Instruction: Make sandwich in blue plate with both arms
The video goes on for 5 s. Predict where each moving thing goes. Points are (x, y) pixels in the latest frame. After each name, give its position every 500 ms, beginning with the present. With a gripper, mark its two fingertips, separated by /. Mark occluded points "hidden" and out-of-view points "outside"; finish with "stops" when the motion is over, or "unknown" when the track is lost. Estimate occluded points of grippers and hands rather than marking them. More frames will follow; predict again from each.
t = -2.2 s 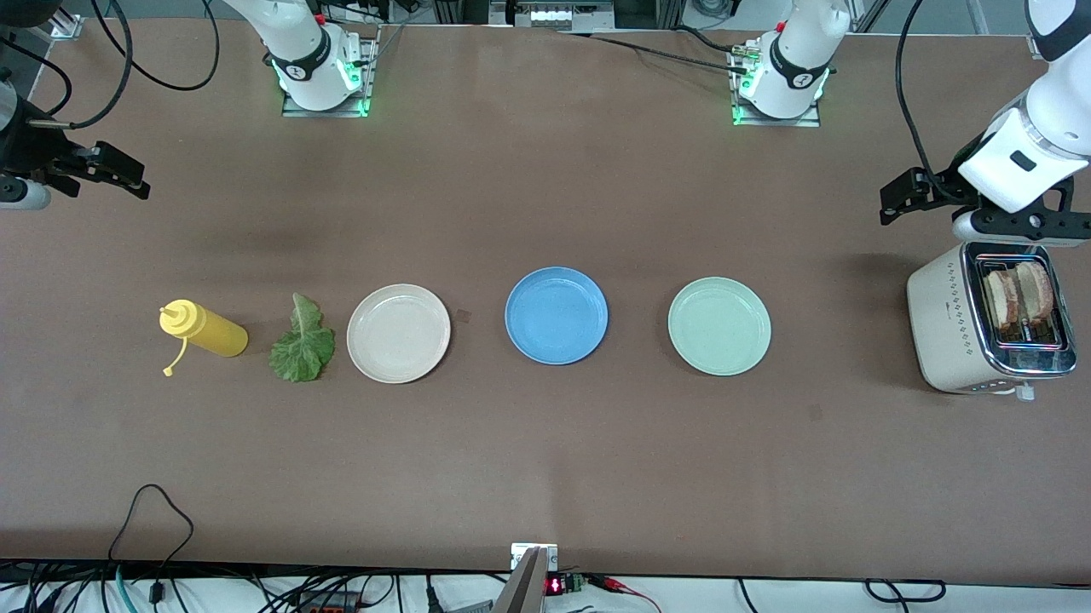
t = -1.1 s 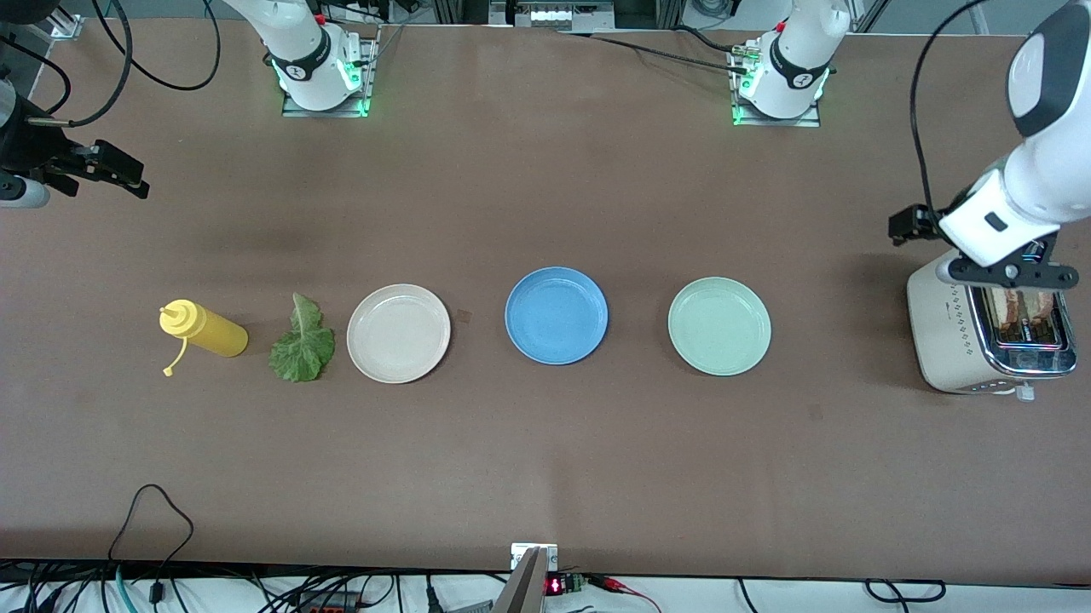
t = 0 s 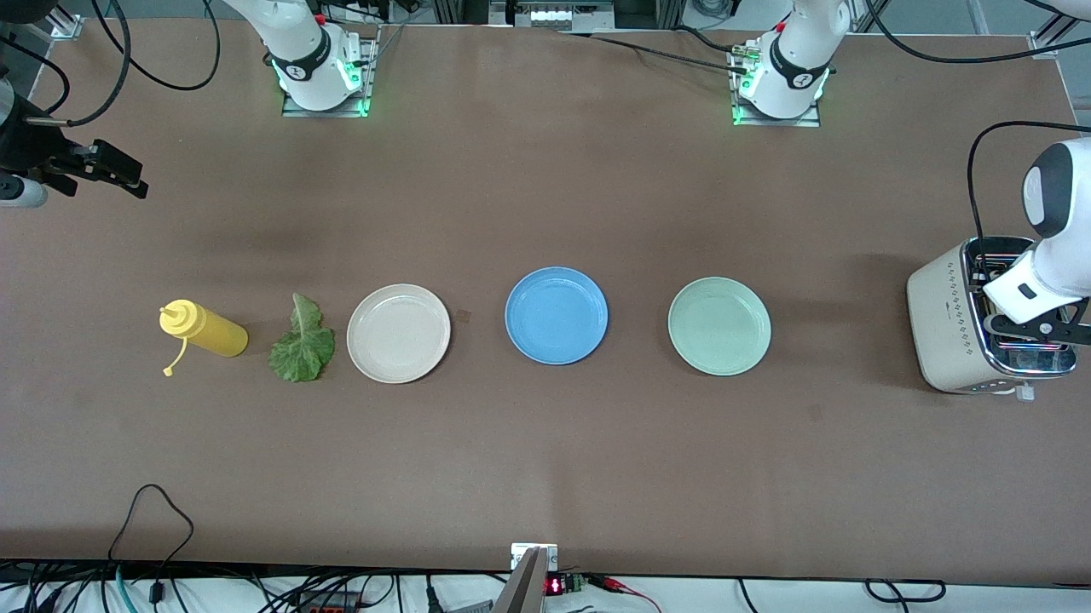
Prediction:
bread slice: hidden hidden (842, 286) (755, 281) (648, 278) (609, 286) (570, 293) (547, 301) stops
robot's left gripper: (979, 292)/(1015, 297) (992, 287)/(997, 288) (933, 268)/(939, 270) (755, 278)/(759, 279) (628, 264)/(630, 265) (548, 274)/(550, 275) (557, 290)/(559, 291) (562, 293)/(570, 300) (651, 304)/(678, 335) (760, 300)/(802, 338) (855, 296)/(925, 323)
robot's right gripper: (76, 191)/(142, 194) (76, 191)/(142, 194) (76, 191)/(141, 194) (76, 191)/(141, 194) (75, 191)/(140, 194) (74, 191)/(139, 194) (70, 197)/(135, 201) (86, 209)/(150, 211) (95, 220)/(158, 222) (192, 286)/(247, 283) (241, 318)/(290, 314)

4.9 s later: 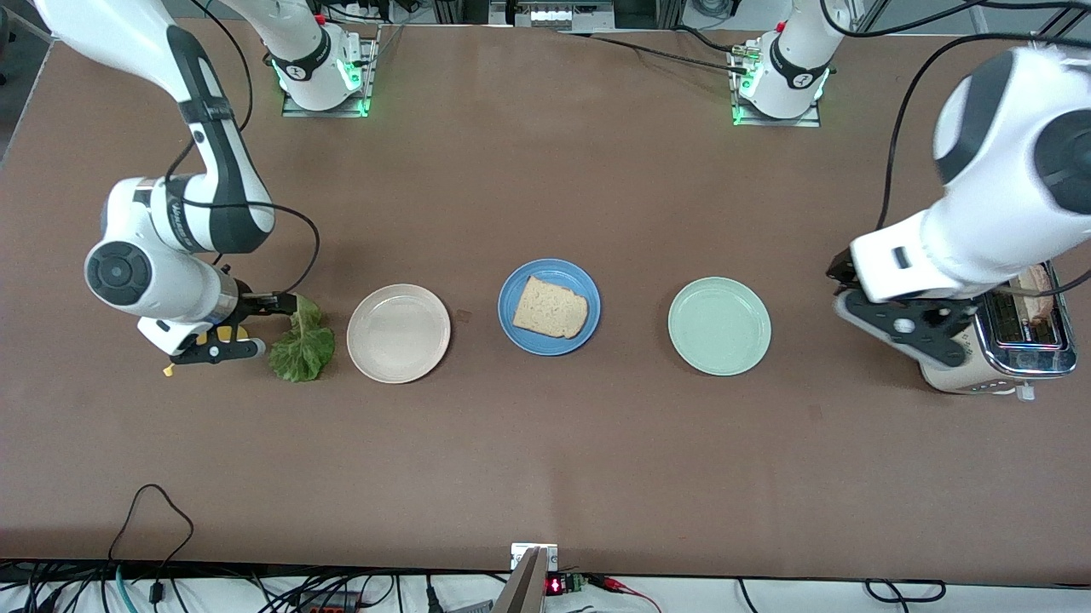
green lettuce leaf: (302, 342) (302, 342) (301, 343) (299, 345) (298, 354) (381, 348) (491, 332) (533, 324) (555, 318) stops
robot's left gripper: (838, 292)/(901, 327) (861, 281)/(930, 293) (863, 267)/(931, 273) (863, 267)/(931, 273) (863, 267)/(931, 272) (875, 269)/(943, 273) stops
robot's right gripper: (235, 315)/(285, 310) (255, 329)/(302, 324) (272, 337)/(316, 331) (291, 336)/(310, 333) (284, 344)/(289, 343) (379, 322)/(383, 321) (488, 312)/(491, 309) (502, 314)/(504, 310) (529, 314)/(529, 310) (532, 312)/(533, 308) (537, 309)/(538, 301)

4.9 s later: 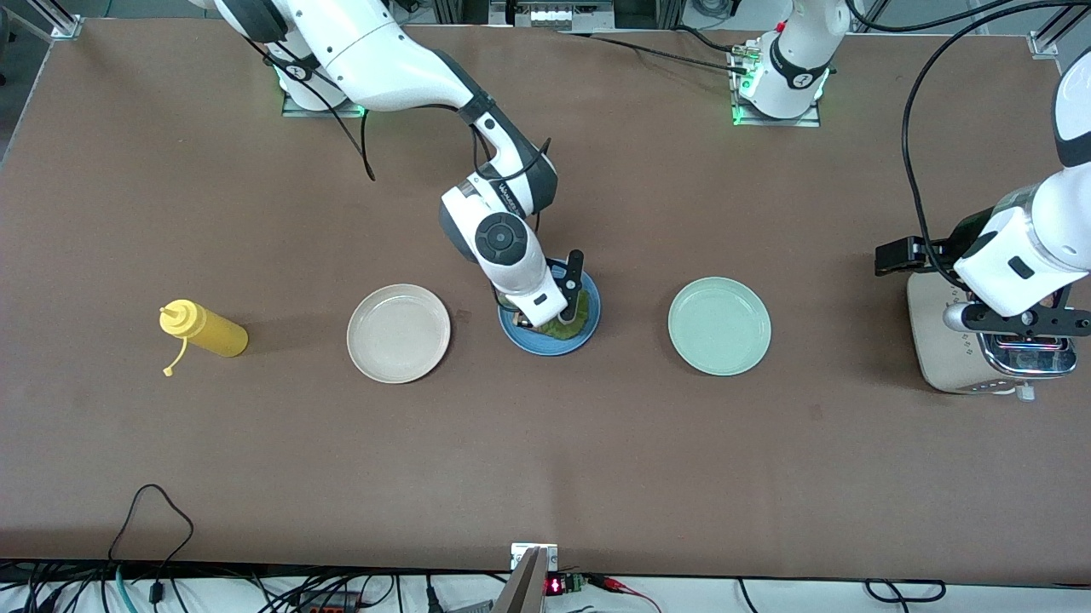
robot's right gripper: (536, 308)/(537, 303) (543, 315)/(552, 280) (519, 329)/(538, 286) (348, 340)/(391, 297) (213, 348)/(255, 301) (116, 323)/(146, 272) (120, 309)/(140, 258) (138, 310)/(155, 259) (148, 322)/(167, 274) (156, 334)/(175, 288) (174, 336)/(192, 290)

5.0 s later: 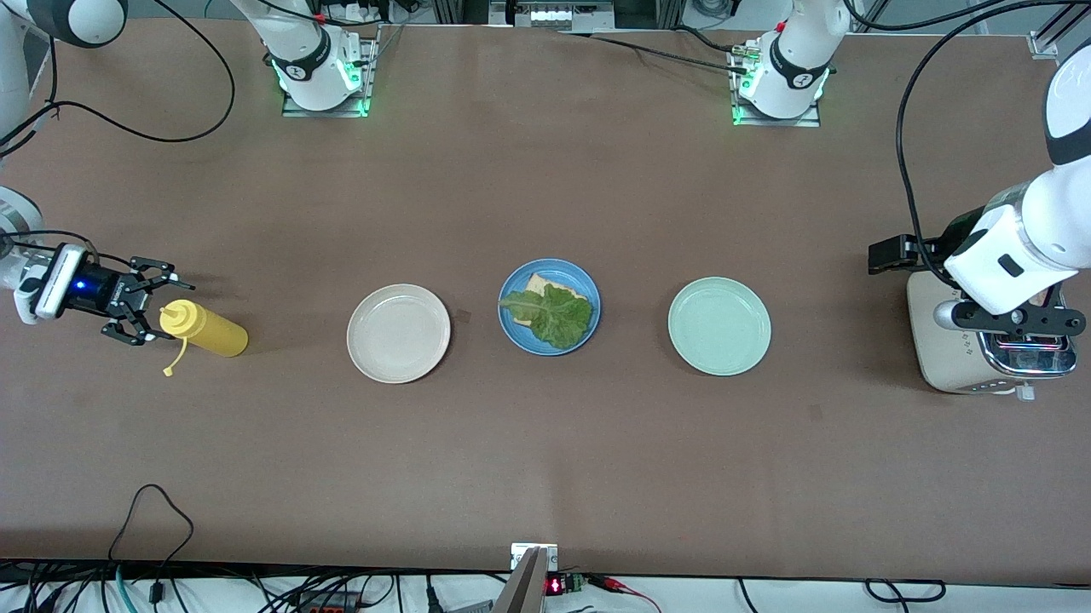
yellow mustard bottle: (203, 327) (203, 327) (202, 328) (202, 329) (200, 332) (190, 342) (210, 355) (290, 365) (365, 348) (398, 332) (432, 329)
robot's right gripper: (175, 336)/(193, 290) (187, 344)/(205, 298) (195, 354)/(213, 309) (209, 351)/(222, 315) (210, 347)/(218, 323) (197, 359)/(205, 335) (220, 377)/(227, 355) (292, 383)/(299, 361) (366, 365)/(373, 343) (409, 351)/(414, 331) (447, 347)/(449, 327)

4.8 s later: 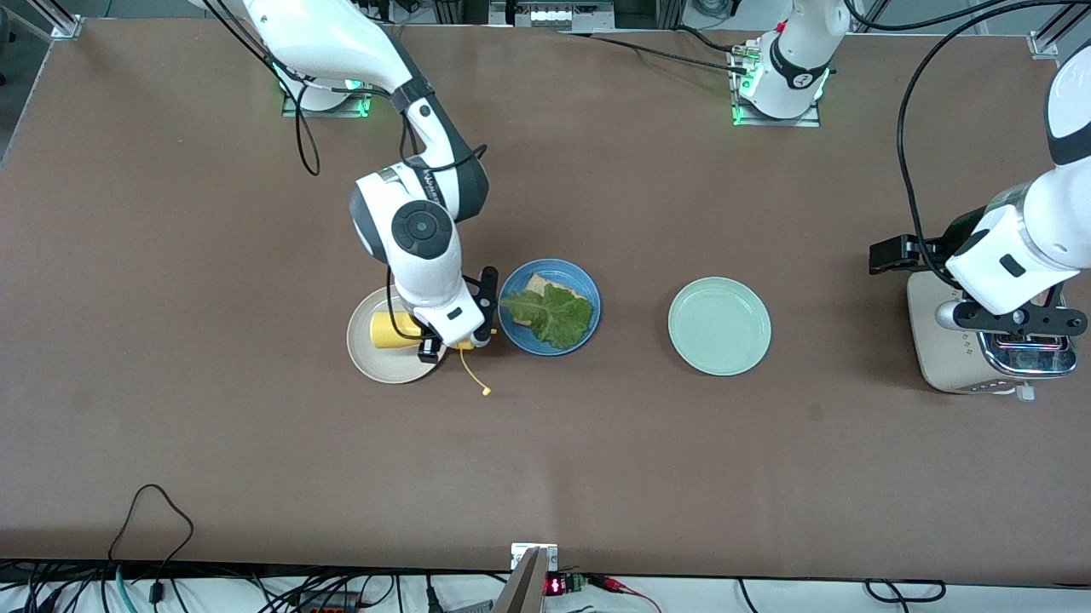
yellow mustard bottle: (419, 332) (451, 325) (454, 323) (461, 316) (467, 310) (425, 317) (294, 329) (172, 336) (130, 304) (151, 289) (172, 297)
robot's right gripper: (433, 349)/(436, 330) (462, 339)/(462, 321) (460, 341)/(460, 322) (467, 334)/(466, 315) (473, 327)/(471, 309) (441, 336)/(443, 315) (291, 349)/(297, 323) (181, 365)/(188, 339) (155, 321)/(161, 297) (177, 304)/(183, 283) (190, 311)/(197, 292)

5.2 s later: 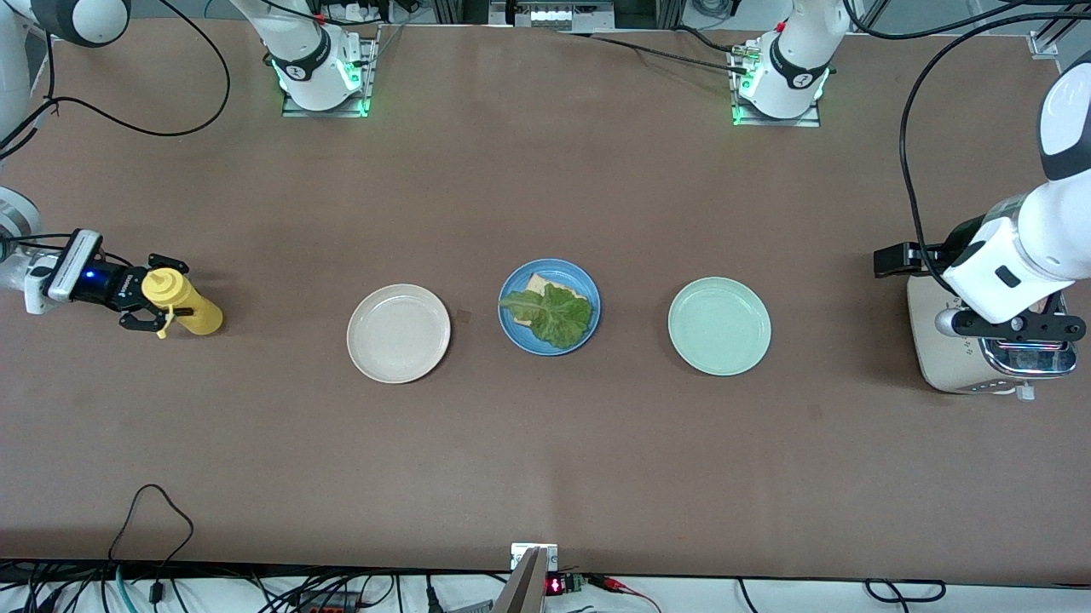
bread slice: hidden hidden (1032, 293) (1037, 296) (1041, 298) (857, 297) (647, 252) (570, 268) (556, 296) (559, 302) (564, 305)
robot's left gripper: (877, 271)/(946, 274) (961, 307)/(1032, 310) (1040, 306)/outside (1018, 291)/(1037, 293) (1043, 288)/(1050, 289) (893, 277)/(899, 280) (661, 226)/(666, 229) (576, 271)/(579, 272) (569, 295)/(571, 297) (573, 298)/(581, 305) (641, 297)/(666, 321)
robot's right gripper: (197, 313)/(204, 294) (204, 317)/(212, 299) (192, 328)/(206, 291) (168, 327)/(188, 284) (125, 309)/(146, 266) (46, 280)/(64, 229) (88, 304)/(97, 244) (134, 342)/(157, 285) (134, 327)/(181, 293) (121, 280)/(176, 273) (55, 242)/(118, 248)

